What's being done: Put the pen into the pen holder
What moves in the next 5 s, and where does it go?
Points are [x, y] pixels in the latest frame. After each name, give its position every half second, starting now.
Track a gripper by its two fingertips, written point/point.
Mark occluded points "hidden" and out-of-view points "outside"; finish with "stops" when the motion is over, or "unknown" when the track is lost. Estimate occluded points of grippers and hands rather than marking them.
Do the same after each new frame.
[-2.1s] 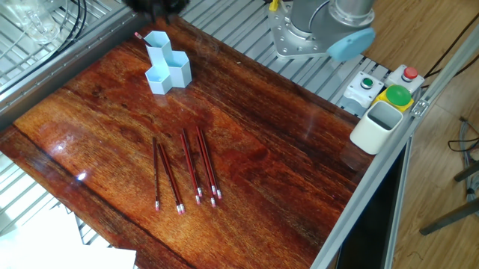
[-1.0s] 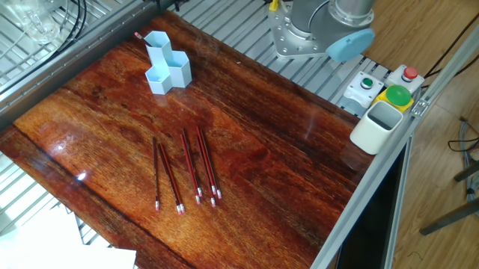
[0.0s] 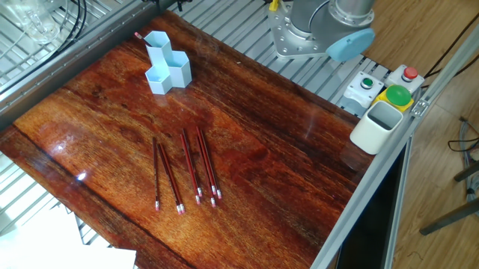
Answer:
gripper: [181, 9]/[161, 9] [196, 34]/[178, 34] [219, 68]/[202, 67] [220, 84]/[206, 83] [217, 95]/[203, 95] [223, 124]/[209, 124] [222, 143]/[209, 144] [229, 138]/[213, 139] [228, 140]/[212, 141] [222, 156]/[207, 158] [217, 166]/[202, 168]

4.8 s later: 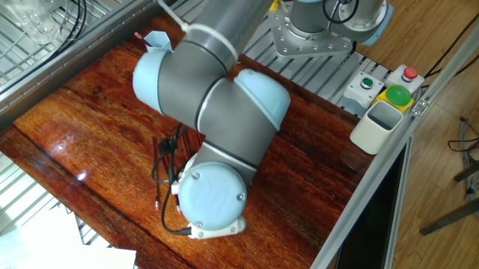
gripper: [219, 163]/[204, 165] [217, 170]/[202, 172] [222, 173]/[208, 175] [225, 175]/[211, 177] [229, 176]/[215, 177] [233, 176]/[219, 178] [231, 175]/[217, 177] [226, 174]/[212, 177] stops

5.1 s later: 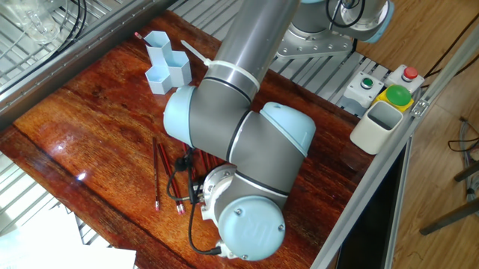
red pencil with eraser: [209, 162] [214, 162] [216, 162] [217, 162] hidden hidden hidden [194, 109] [185, 71] [176, 37] [180, 21]
gripper: [225, 171]/[209, 175] [228, 171]/[213, 174] [229, 171]/[215, 174] [221, 172]/[220, 172] [226, 167]/[226, 167] [209, 134]/[208, 134] [189, 107]/[188, 107] [195, 121]/[195, 121] [185, 78]/[185, 78] [176, 52]/[175, 52] [180, 33]/[180, 33]

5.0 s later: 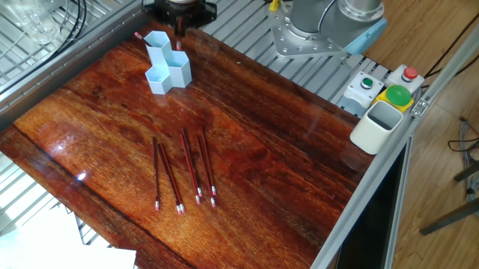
red pencil with eraser: [180, 21] [169, 8] [161, 2] [155, 1] [154, 2] [157, 2] [160, 1] hidden hidden hidden hidden
gripper: [180, 32]/[180, 32] [168, 19]/[168, 19] [162, 15]/[161, 15] outside [157, 0]/[157, 0] outside outside outside outside outside outside

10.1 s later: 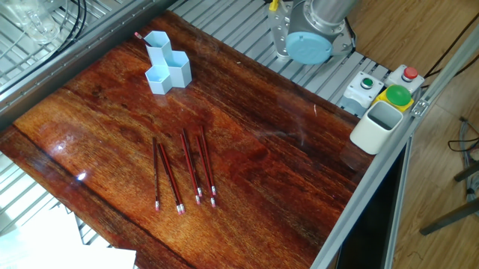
red pencil with eraser: hidden [160, 4] [157, 7] [156, 12] [156, 17] [156, 19] [157, 20] [157, 22] [159, 22] stops
gripper: outside outside outside [159, 6]/[158, 6] [159, 10]/[158, 10] [159, 14]/[158, 14] stops

